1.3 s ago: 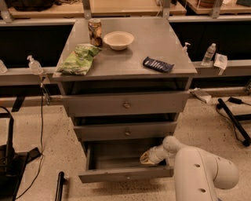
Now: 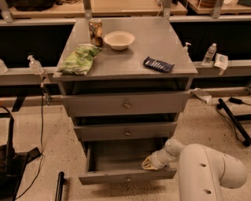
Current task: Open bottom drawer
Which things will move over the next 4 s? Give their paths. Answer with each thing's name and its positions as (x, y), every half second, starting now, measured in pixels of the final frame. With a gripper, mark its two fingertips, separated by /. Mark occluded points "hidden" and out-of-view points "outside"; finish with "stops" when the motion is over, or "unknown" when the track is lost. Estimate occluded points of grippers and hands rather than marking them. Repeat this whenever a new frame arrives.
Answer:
robot gripper with yellow fingers: (142, 166)/(144, 168) (143, 166)/(145, 168) (144, 167)/(146, 169) (145, 167)/(146, 169) (145, 167)/(146, 169) (147, 164)/(148, 166) (146, 163)/(147, 165) (146, 160)/(149, 170) (145, 149)/(154, 183)

